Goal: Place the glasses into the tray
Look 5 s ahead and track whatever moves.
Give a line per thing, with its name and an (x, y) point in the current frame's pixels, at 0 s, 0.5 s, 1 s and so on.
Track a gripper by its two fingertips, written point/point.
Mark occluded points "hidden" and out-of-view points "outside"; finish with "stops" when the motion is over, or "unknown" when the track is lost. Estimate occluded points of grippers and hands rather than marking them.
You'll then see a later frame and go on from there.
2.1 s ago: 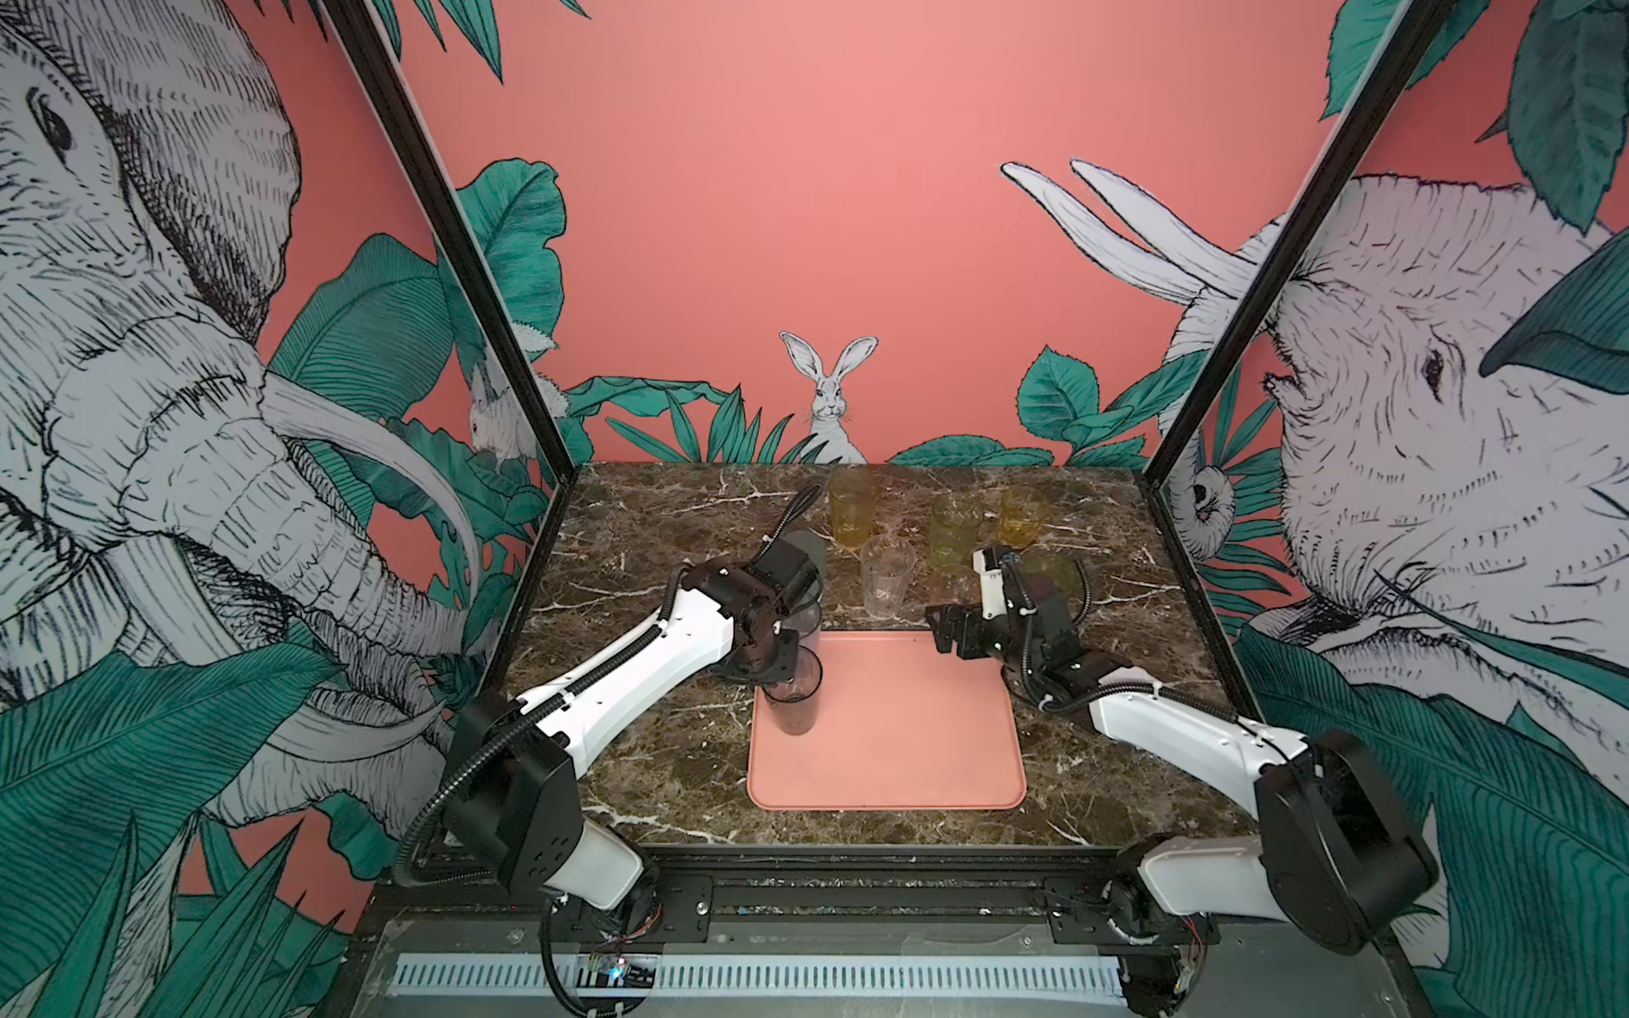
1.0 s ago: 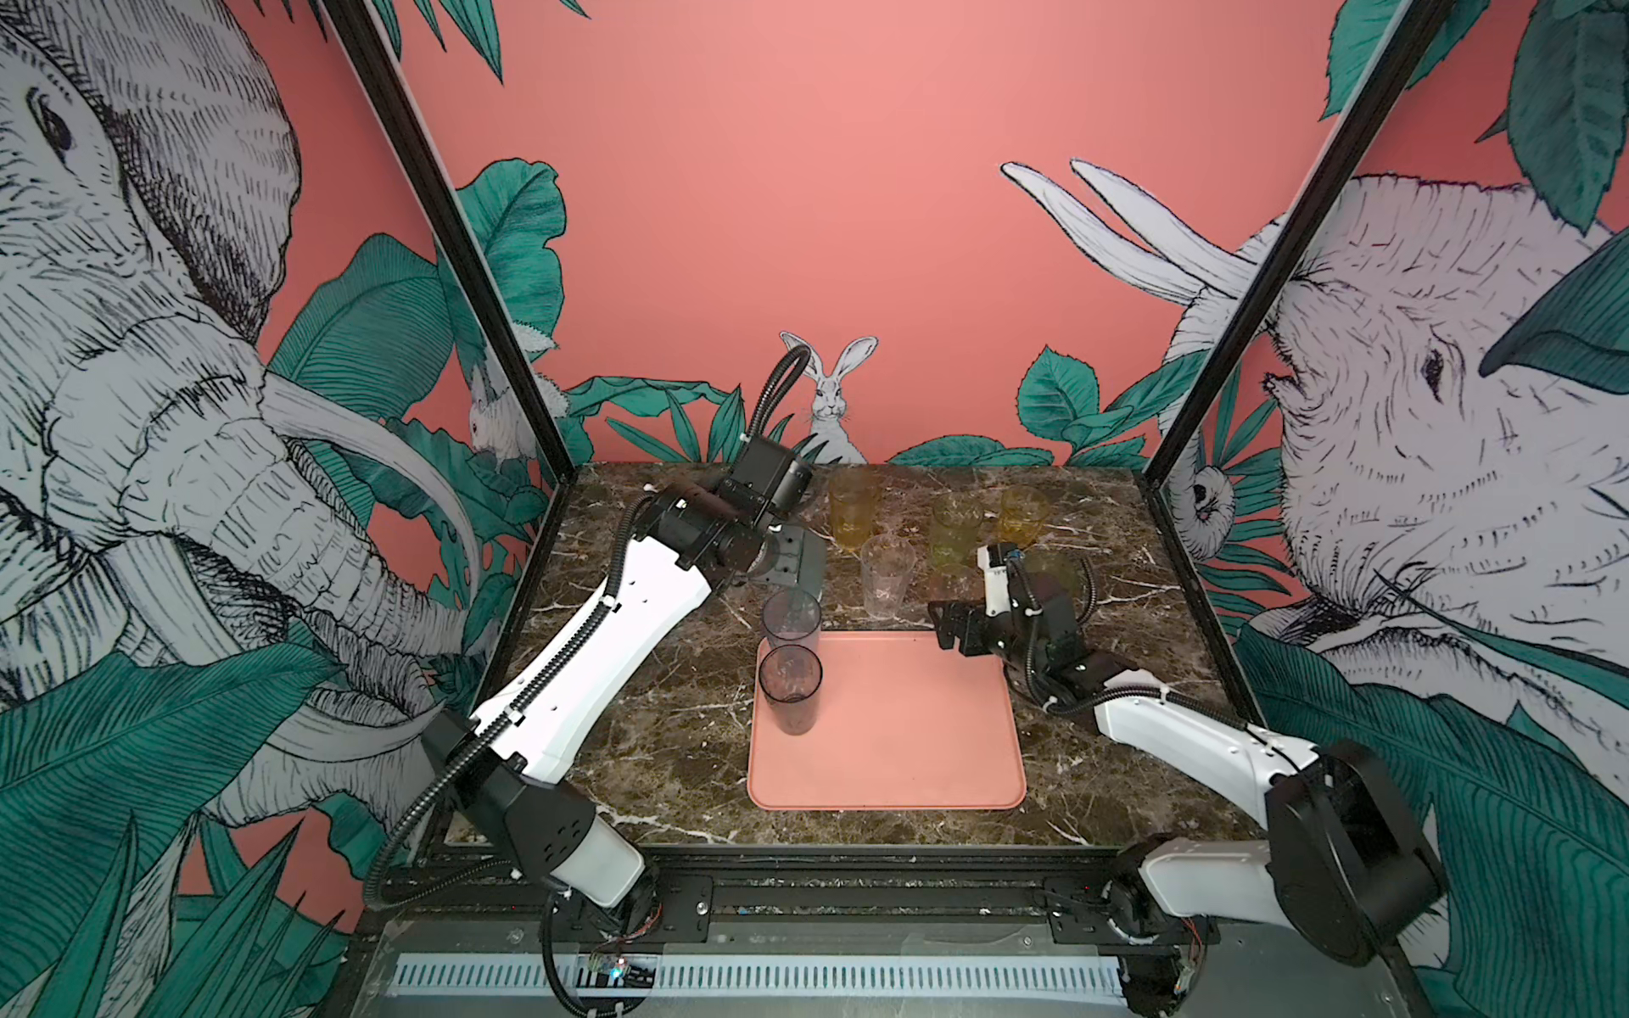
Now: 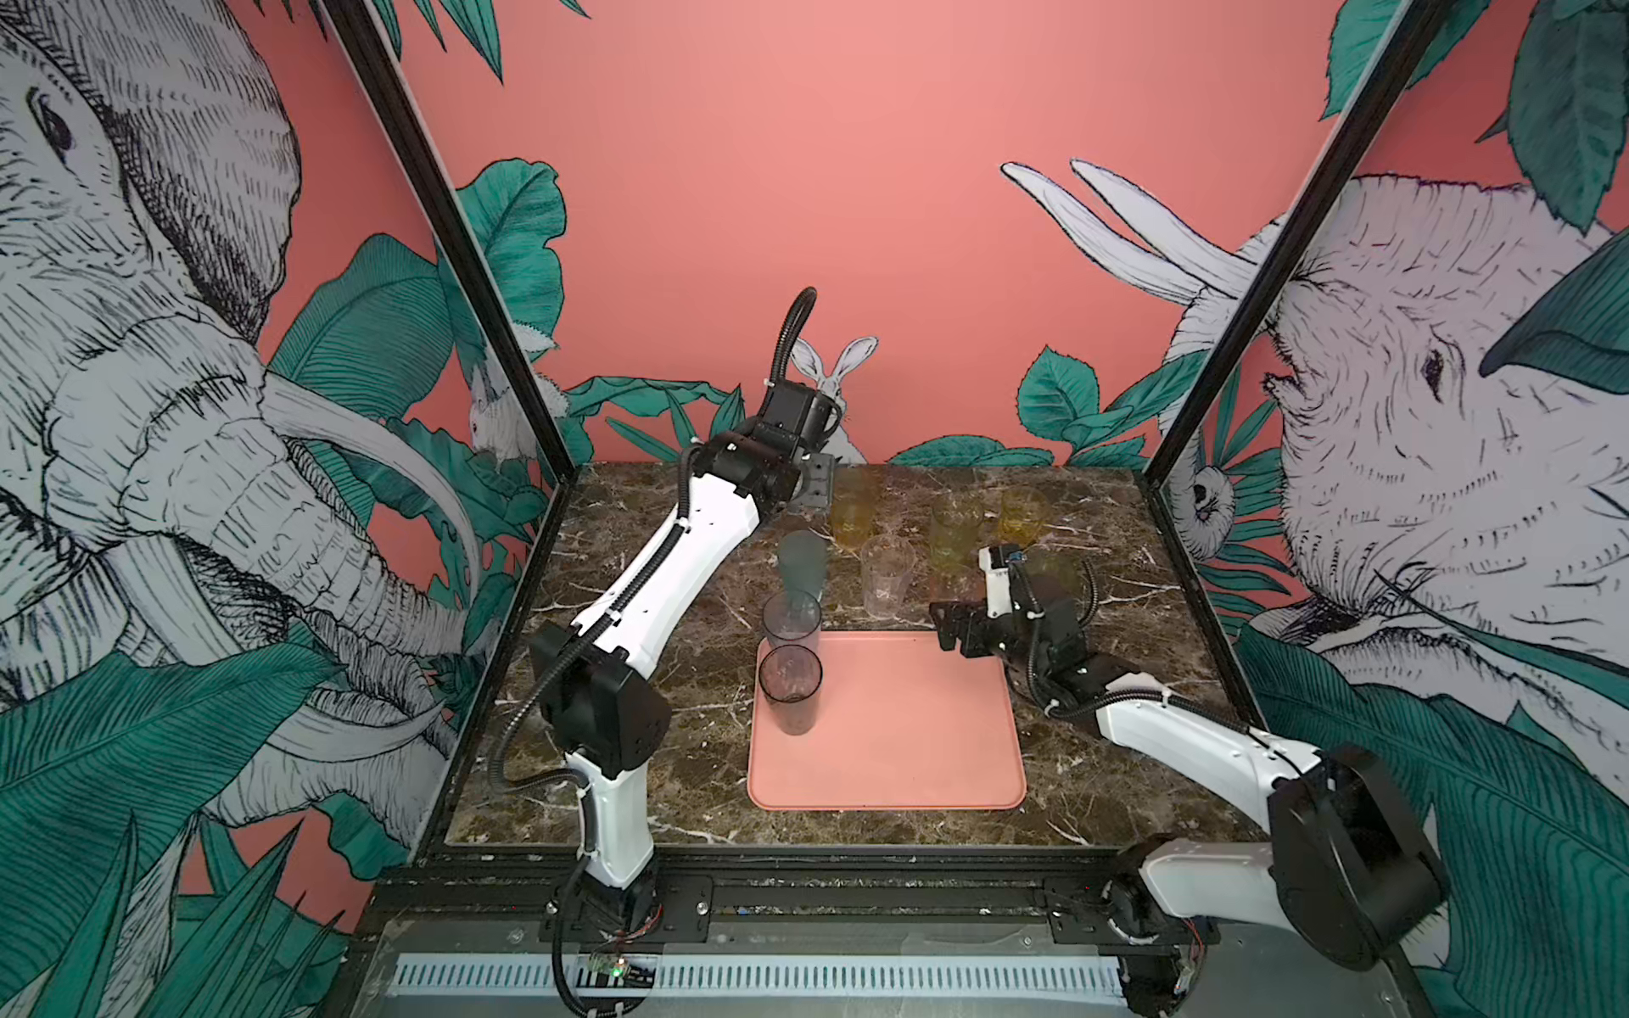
tall amber glass: (853, 509) (853, 509) (853, 509) (853, 509) (853, 509) (853, 509) (853, 509) (845, 501) (804, 476) (776, 485) (748, 493)
robot's left gripper: (774, 475)/(820, 478) (802, 475)/(843, 476) (815, 475)/(853, 473) (818, 482)/(853, 479) (816, 485)/(841, 483) (819, 485)/(834, 483) (823, 486)/(828, 485) (813, 484)/(816, 483) (778, 468)/(781, 467) (743, 470)/(746, 469) (713, 489)/(717, 488)

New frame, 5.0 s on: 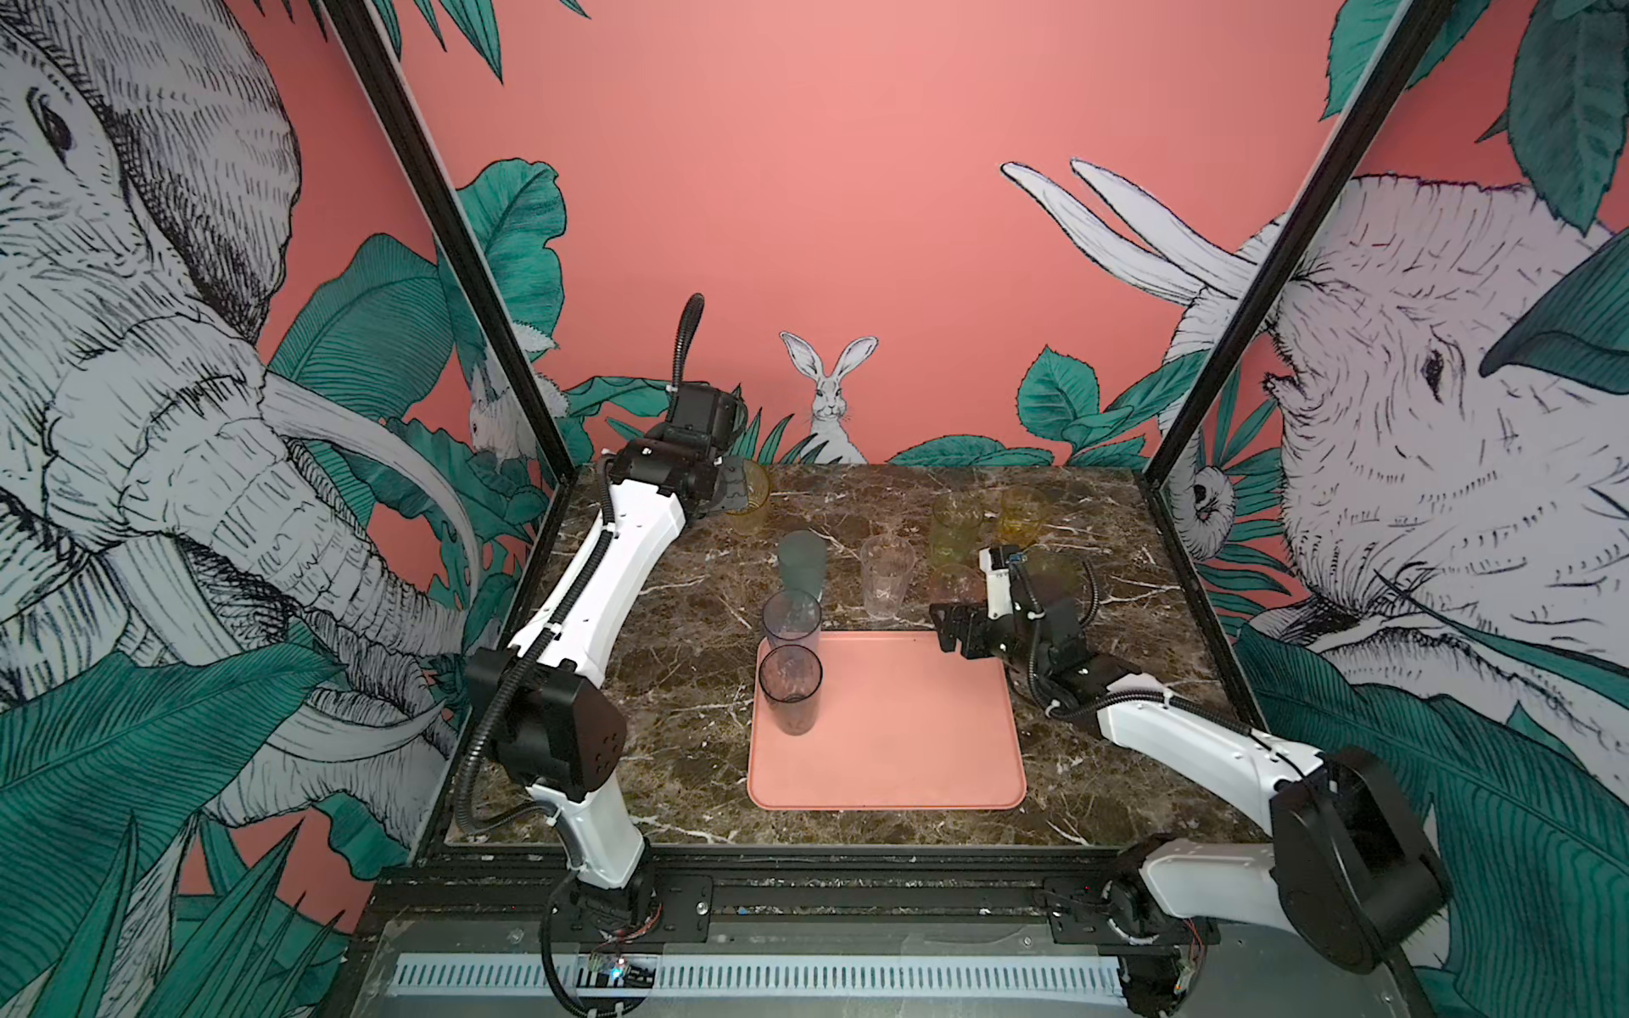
tall amber glass: (746, 494) (725, 531) (695, 588) (675, 655) (695, 711) (728, 741) (754, 753) (778, 758) stops
robot's left gripper: (712, 489)/(716, 489) (692, 522)/(696, 522) (657, 577)/(662, 577) (628, 646)/(634, 645) (648, 699)/(654, 699) (695, 729)/(700, 730) (721, 738)/(725, 739) (748, 739)/(752, 740) stops

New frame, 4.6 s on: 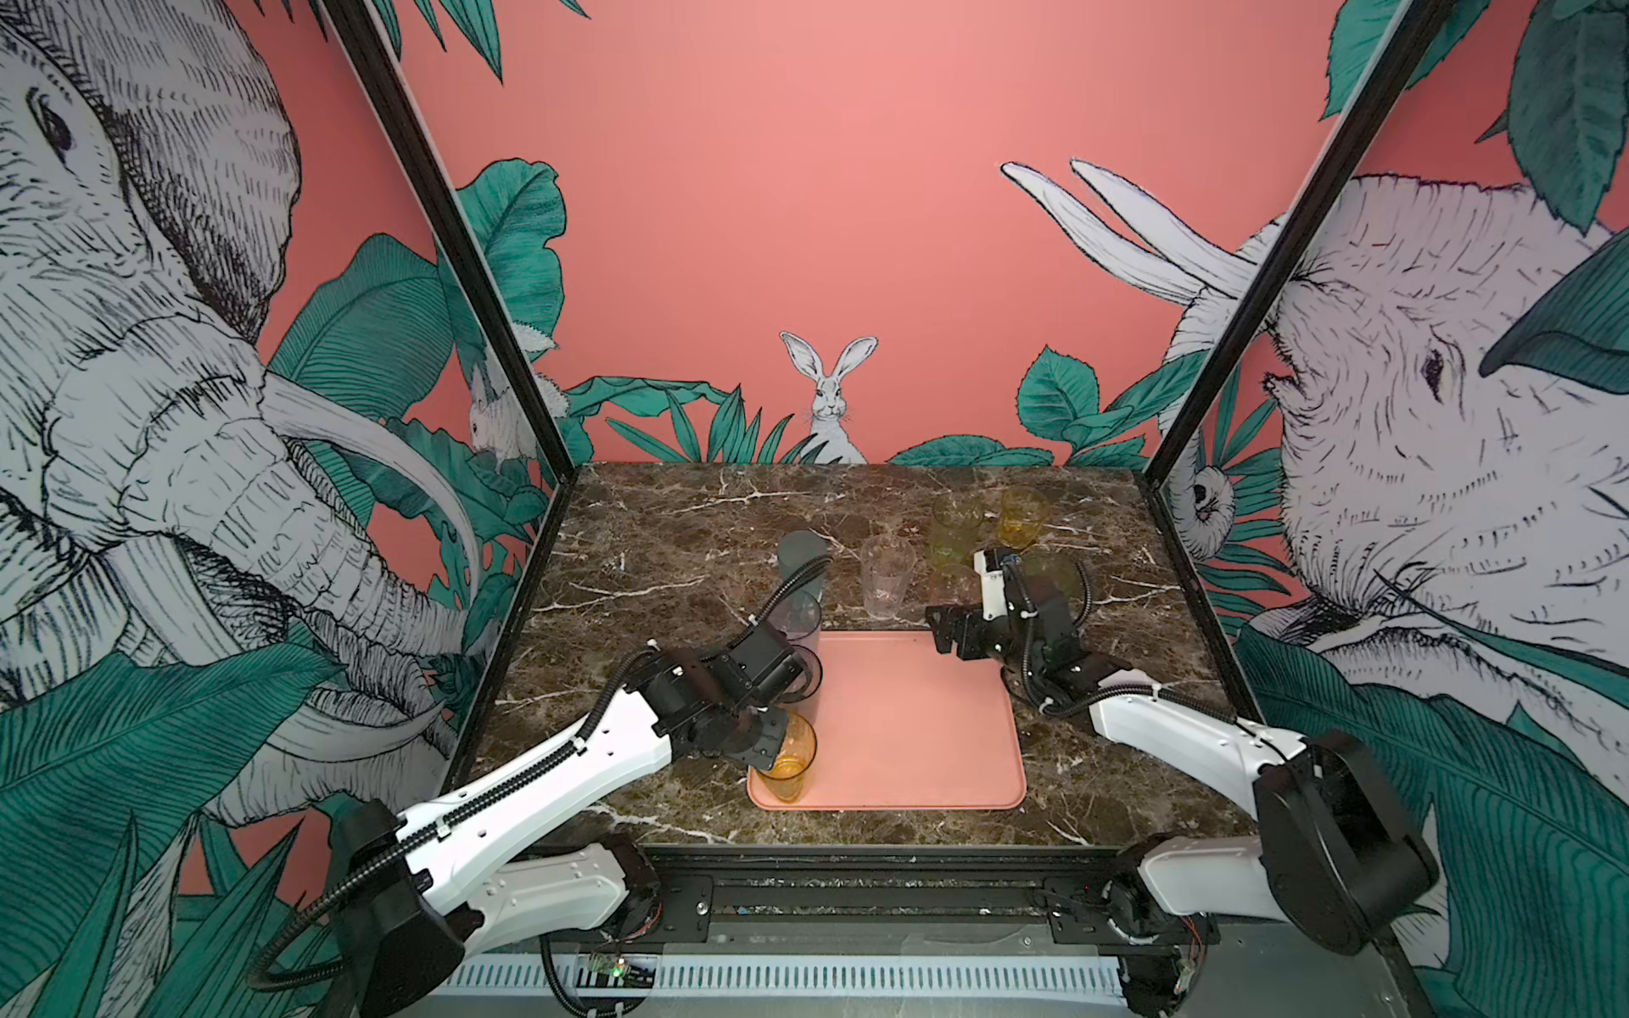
robot's left gripper: (756, 736)/(760, 738) (758, 730)/(762, 732) (759, 727)/(763, 729) (761, 726)/(765, 727) (754, 720)/(769, 726) (748, 705)/(767, 711) (721, 670)/(755, 681) (662, 635)/(719, 645) (630, 629)/(703, 640) stops
robot's right gripper: (926, 612)/(973, 609) (926, 613)/(973, 609) (925, 615)/(973, 612) (925, 616)/(973, 613) (924, 615)/(972, 612) (925, 615)/(972, 612) (926, 609)/(973, 605) (922, 554)/(970, 555) (901, 522)/(958, 526) (905, 515)/(966, 522) (891, 525)/(952, 530)

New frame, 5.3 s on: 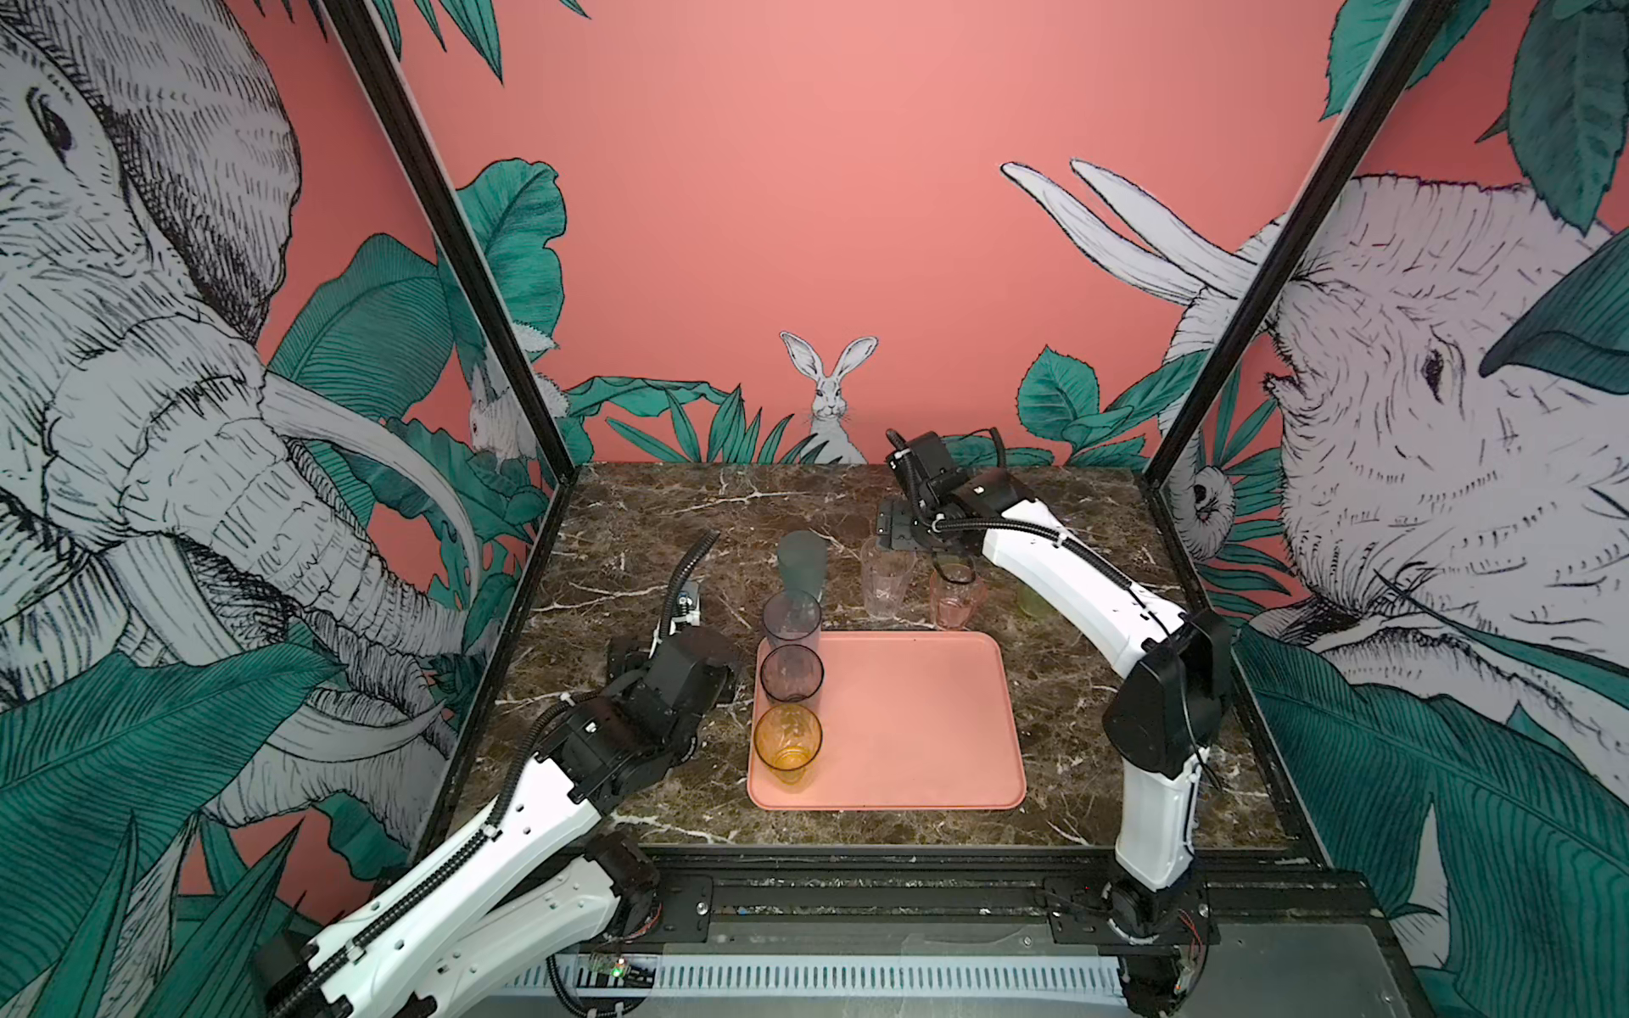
tall clear glass: (883, 580) (883, 580) (883, 580) (883, 581) (882, 583) (877, 583) (873, 583) (875, 573) (882, 569) (888, 597) (888, 613)
robot's right gripper: (886, 530)/(946, 536) (882, 541)/(938, 546) (885, 546)/(929, 551) (888, 552)/(925, 555) (896, 557)/(915, 559) (898, 559)/(908, 560) (900, 560)/(904, 560) (902, 560)/(905, 560) (912, 550)/(915, 550) (919, 581)/(922, 581) (916, 596)/(919, 595)

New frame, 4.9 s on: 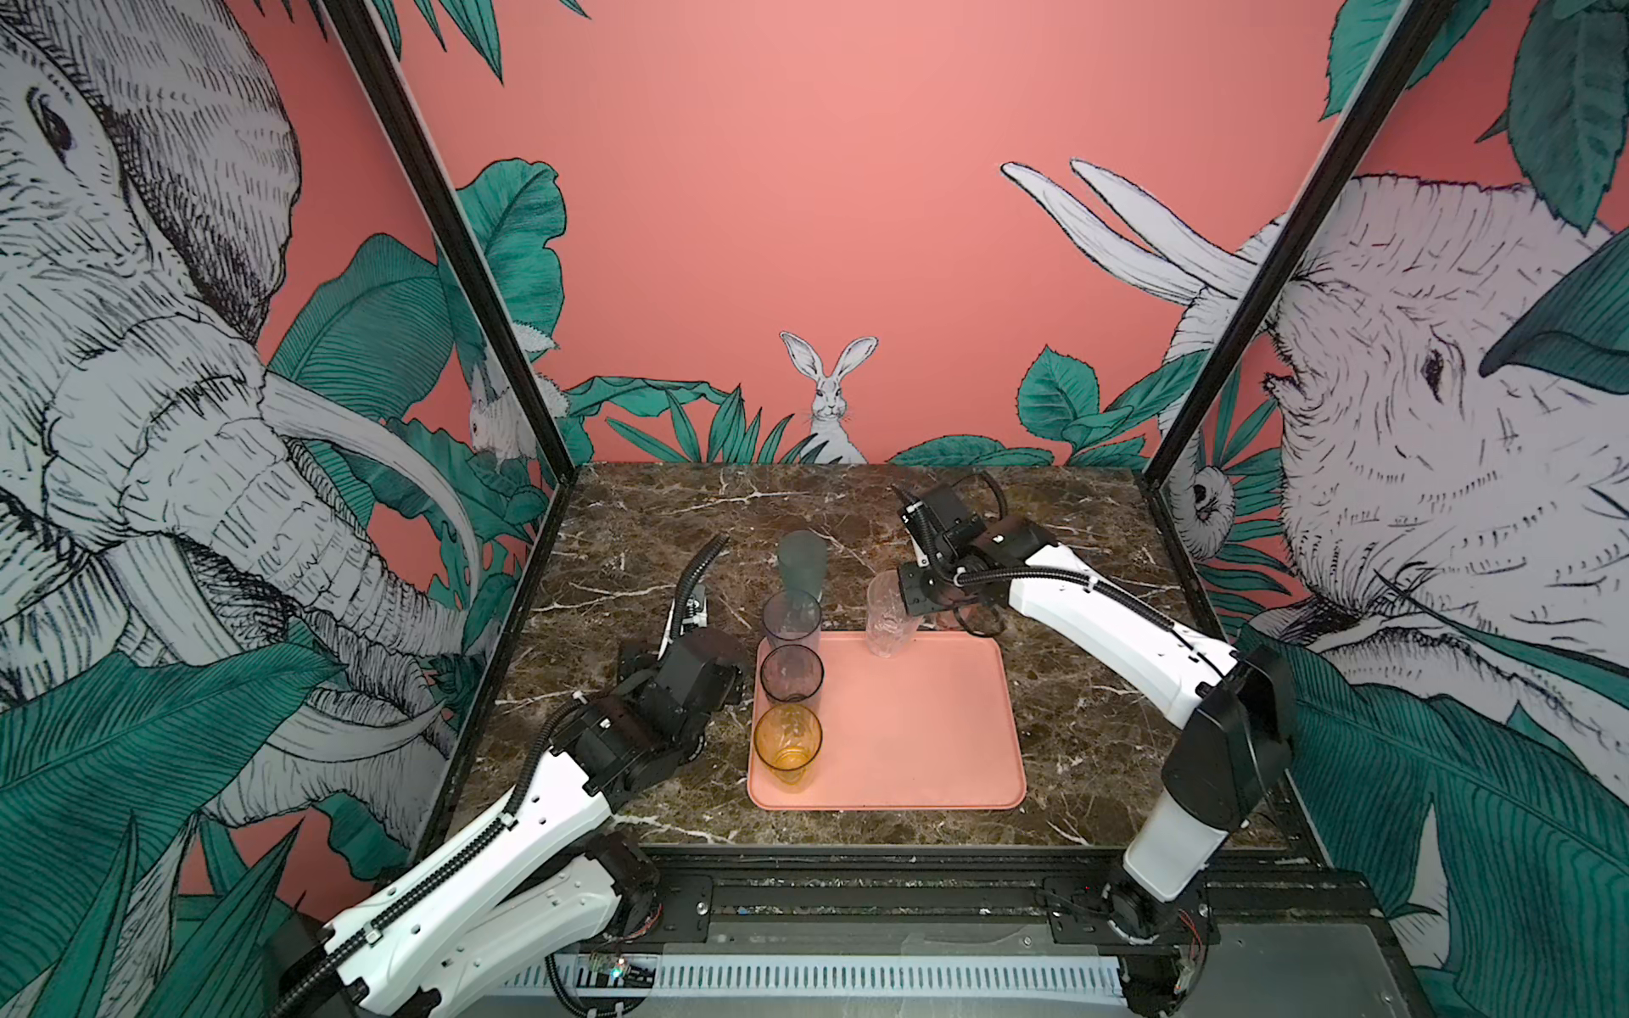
robot's right gripper: (917, 594)/(920, 593) (913, 602)/(917, 602) (911, 609)/(914, 609) (910, 611)/(913, 610) (897, 613)/(922, 608) (888, 602)/(930, 593) (873, 557)/(915, 549) (846, 542)/(888, 534) (830, 539)/(872, 531) (813, 535)/(853, 529) (805, 543)/(841, 538)

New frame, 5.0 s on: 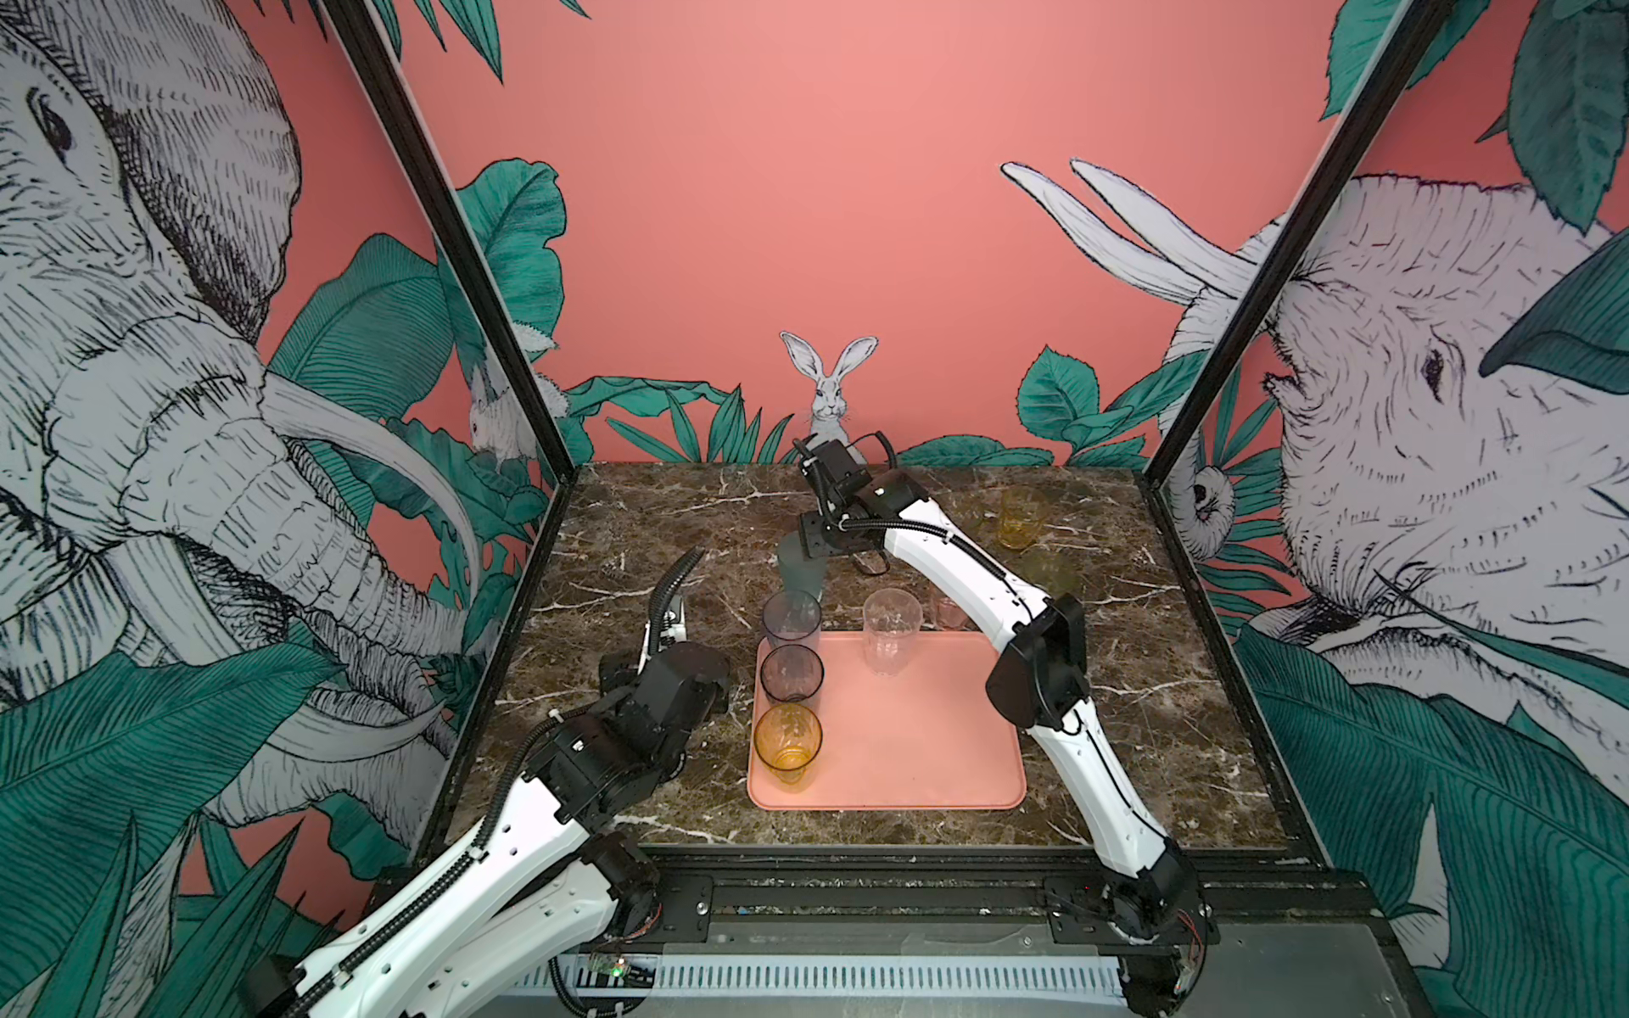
frosted teal glass: (802, 568) (802, 568) (802, 568) (801, 568) (800, 568) (796, 568) (793, 559) (799, 534) (877, 514) (952, 524) (985, 573)
robot's right gripper: (805, 543)/(841, 538) (807, 551)/(837, 548) (809, 550)/(830, 547) (811, 550)/(828, 548) (812, 549)/(823, 548) (815, 548)/(817, 547) (815, 547)/(816, 547) (826, 517)/(827, 517) (900, 491)/(901, 491) (992, 507)/(992, 507) (1027, 570)/(1028, 570)

